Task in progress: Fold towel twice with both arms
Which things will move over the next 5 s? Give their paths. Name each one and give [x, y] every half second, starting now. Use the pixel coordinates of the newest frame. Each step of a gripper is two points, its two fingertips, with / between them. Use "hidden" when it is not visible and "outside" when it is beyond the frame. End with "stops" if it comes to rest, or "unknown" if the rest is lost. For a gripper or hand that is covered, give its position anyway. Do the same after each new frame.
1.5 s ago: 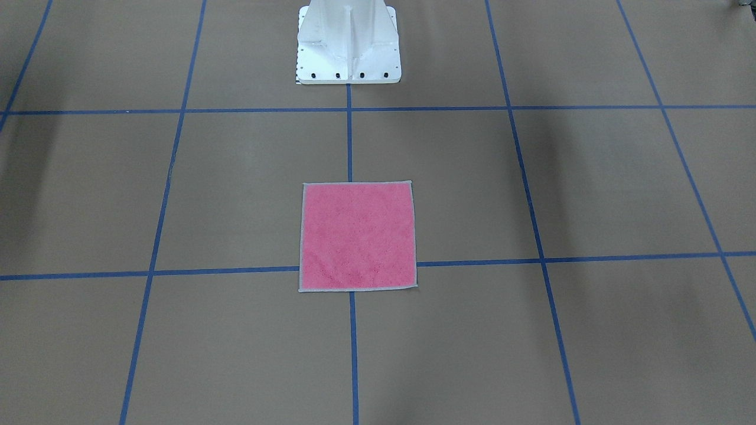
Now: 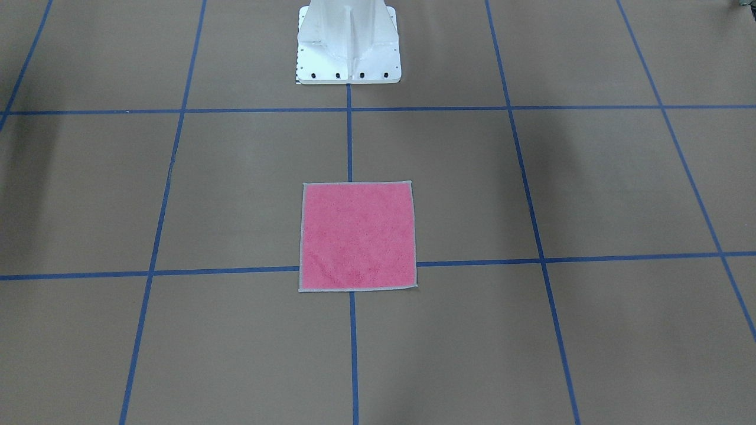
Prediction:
robot's left gripper: outside outside outside/[745, 192] [689, 207]/[654, 200] [602, 195]/[573, 196] [510, 179]/[483, 183] [451, 172]/[423, 177] [424, 179]/[396, 184] [418, 180]/[393, 185] [413, 184]/[396, 187] [414, 185]/[398, 189]
robot's right gripper: outside outside outside [8, 205]/outside [72, 191]/[38, 188] [144, 185]/[115, 177] [194, 184]/[165, 177] [202, 184]/[173, 177] stops

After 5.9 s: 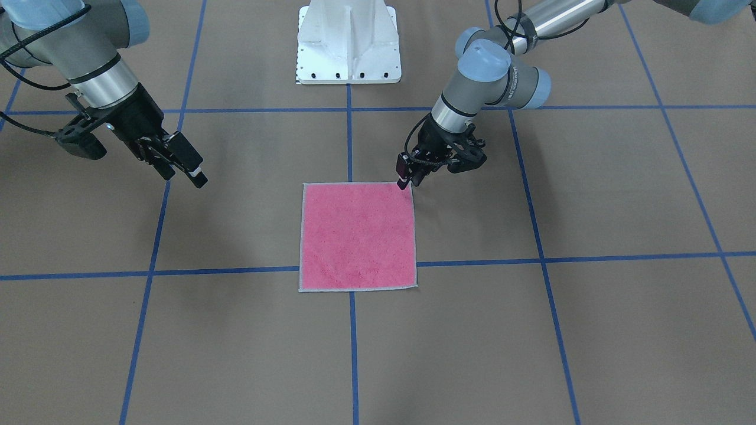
robot's right gripper: [204, 185]/[175, 178] [205, 185]/[175, 178] [205, 184]/[176, 177] [205, 184]/[176, 177] [206, 184]/[177, 177] [219, 181]/[190, 175] [261, 178]/[236, 169] [300, 172]/[277, 160] [308, 180]/[291, 169] [313, 188]/[296, 176] [314, 194]/[297, 182]

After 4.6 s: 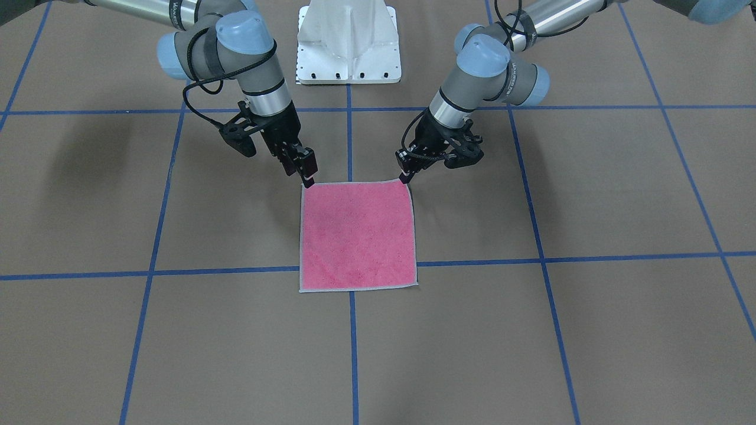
robot's right gripper: [314, 190]/[297, 178] [314, 194]/[297, 183] [313, 194]/[298, 183] [313, 195]/[298, 185] [313, 195]/[299, 186] [313, 196]/[300, 187] [313, 195]/[302, 188] [313, 194]/[304, 188] [311, 191]/[308, 189] [310, 186]/[310, 186] [311, 190]/[302, 185]

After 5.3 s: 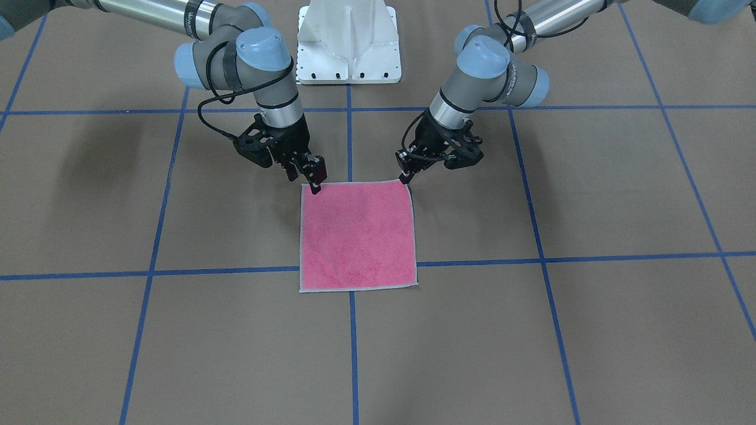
robot's right gripper: [317, 191]/[295, 180] [316, 192]/[297, 181] [317, 193]/[299, 183] [319, 195]/[304, 186] [318, 195]/[302, 185] [316, 195]/[298, 185] [316, 195]/[299, 185] [316, 195]/[300, 185] [314, 195]/[300, 187] [313, 194]/[304, 188] [310, 190]/[310, 190]

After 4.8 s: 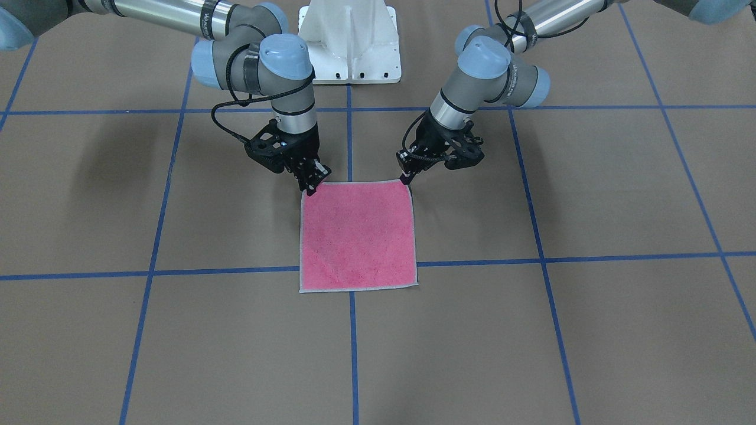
pink and grey towel: [358, 236] [354, 230] [351, 223] [348, 221] [346, 229] [346, 236] [348, 242] [350, 248] [352, 252] [354, 255] [356, 257]
robot's left gripper: [402, 184]/[402, 184] [402, 184]/[402, 184] [395, 174]/[394, 174] [392, 167]/[392, 167] [406, 187]/[406, 187] [400, 208]/[399, 208] [402, 230]/[402, 230] [410, 244]/[410, 244] [416, 259]/[415, 259] [437, 272]/[415, 284] [435, 249]/[402, 260]
robot's right gripper: [311, 192]/[307, 190] [311, 188]/[311, 188] [310, 178]/[309, 178] [304, 172]/[303, 171] [294, 187]/[293, 186] [287, 204]/[286, 204] [289, 227]/[285, 224] [296, 243]/[284, 235] [298, 244]/[285, 236] [296, 247]/[277, 236] [267, 259]/[227, 244]

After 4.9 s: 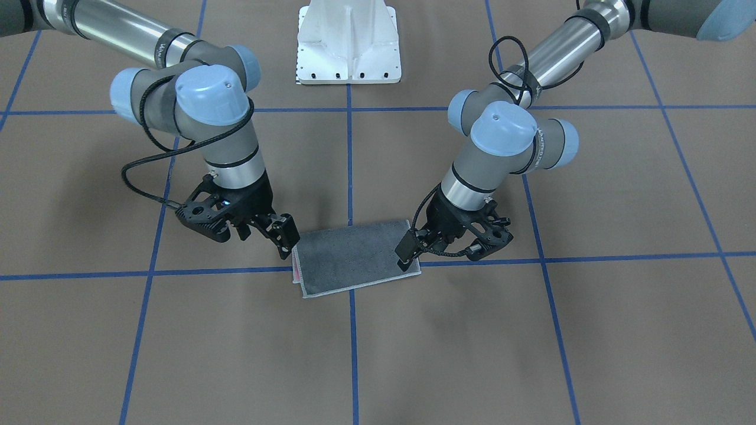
robot's left gripper: [435, 253]/[402, 266] [438, 235]/[405, 243] [428, 224]/[397, 231] [420, 222]/[394, 232] [418, 225]/[398, 237] [415, 223]/[396, 236] [411, 224]/[395, 236] [408, 223]/[394, 235] stops
robot's right gripper: [279, 256]/[241, 240] [194, 275]/[147, 266] [137, 284]/[84, 282] stops

